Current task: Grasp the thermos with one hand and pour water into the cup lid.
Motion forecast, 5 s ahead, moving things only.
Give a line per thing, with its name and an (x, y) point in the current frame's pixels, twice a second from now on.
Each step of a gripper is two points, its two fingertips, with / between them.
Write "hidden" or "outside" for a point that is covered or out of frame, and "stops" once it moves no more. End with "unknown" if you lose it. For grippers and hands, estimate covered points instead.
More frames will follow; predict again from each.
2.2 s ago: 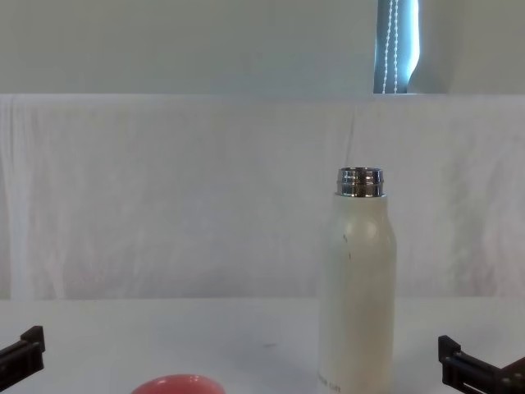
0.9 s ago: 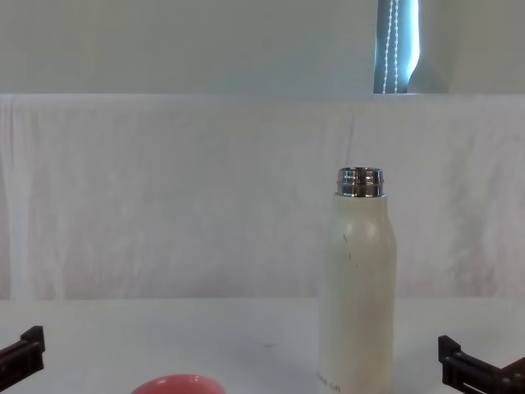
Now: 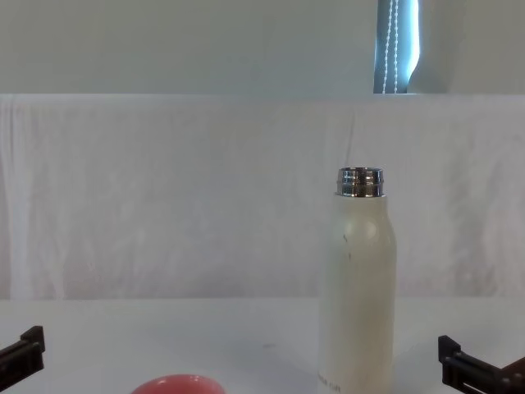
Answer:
cream thermos with steel neck: (358, 300) (358, 300) (358, 300) (358, 300) (357, 300) (356, 300) (355, 299) (353, 298) (354, 297) (358, 296) (358, 288)
robot's right gripper: (442, 331)/outside (439, 333)/(523, 320) (401, 331)/(482, 318) (375, 319)/(452, 306) (346, 305)/(419, 295) (333, 288)/(404, 280) (323, 283)/(392, 277) (314, 289)/(382, 282) (315, 286)/(381, 279) (316, 284)/(382, 277) (320, 278)/(382, 273)

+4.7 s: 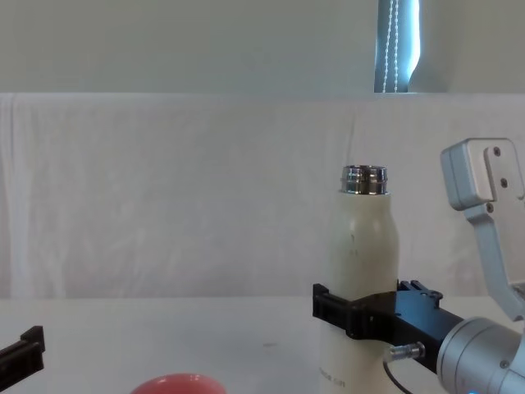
cream thermos with steel neck: (359, 295) (356, 283) (357, 259) (358, 247) (358, 247) (354, 250) (345, 256) (339, 267) (334, 283) (335, 298) (335, 308)
robot's right gripper: (318, 282)/(382, 276) (317, 273)/(380, 268) (312, 246)/(377, 237) (314, 237)/(379, 228) (314, 237)/(379, 228) (314, 238)/(379, 228) (304, 260)/(367, 224) (299, 278)/(355, 223) (296, 307)/(341, 235) (300, 335)/(333, 254) (309, 355)/(327, 271)

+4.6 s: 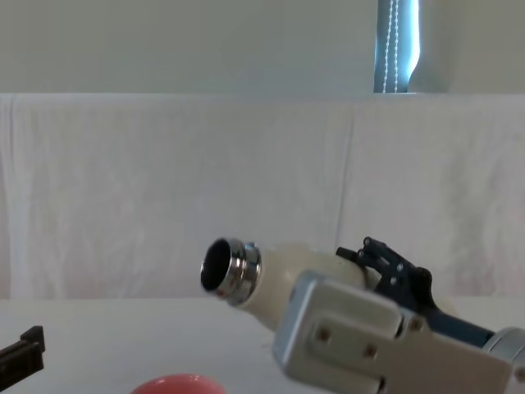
cream thermos with steel neck: (336, 301) (334, 310) (333, 319) (332, 320) (332, 319) (332, 317) (331, 316) (331, 318) (334, 311) (337, 303) (341, 295)
robot's right gripper: (302, 341)/(332, 259) (309, 356)/(326, 272) (306, 361)/(317, 277) (306, 363)/(313, 280) (308, 359)/(314, 276) (309, 357)/(314, 273) (308, 356)/(313, 272) (307, 358)/(312, 274) (308, 352)/(321, 268) (308, 344)/(327, 261) (301, 329)/(334, 249)

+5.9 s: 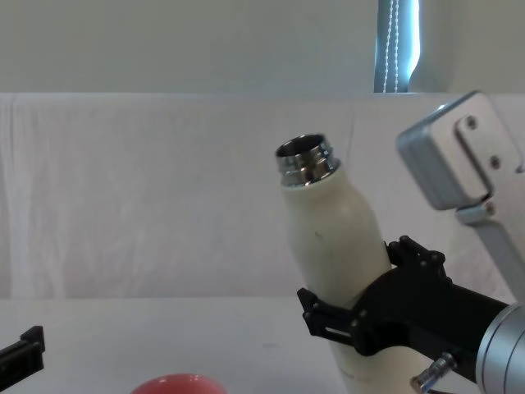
cream thermos with steel neck: (349, 283) (354, 286) (360, 290) (362, 289) (363, 288) (359, 288) (353, 290) (344, 295) (344, 302) (344, 304) (348, 305)
robot's right gripper: (299, 286)/(362, 242) (309, 273)/(376, 250) (312, 272)/(377, 266) (314, 270)/(379, 263) (317, 271)/(382, 263) (318, 273)/(381, 263) (309, 274)/(371, 265) (302, 282)/(363, 271) (302, 288)/(363, 277) (302, 292)/(364, 282) (301, 294)/(365, 283)

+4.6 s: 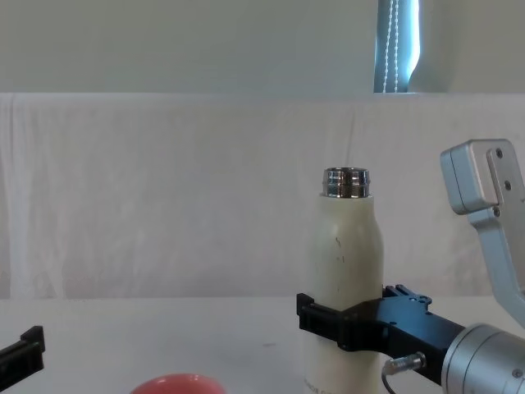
cream thermos with steel neck: (344, 305) (349, 305) (354, 306) stops
robot's right gripper: (301, 292)/(365, 282) (302, 295)/(366, 284) (317, 293)/(382, 283) (329, 291)/(396, 282) (351, 292)/(422, 284) (382, 304)/(459, 291) (396, 323)/(476, 308) (409, 355)/(492, 338) (415, 363)/(499, 347) stops

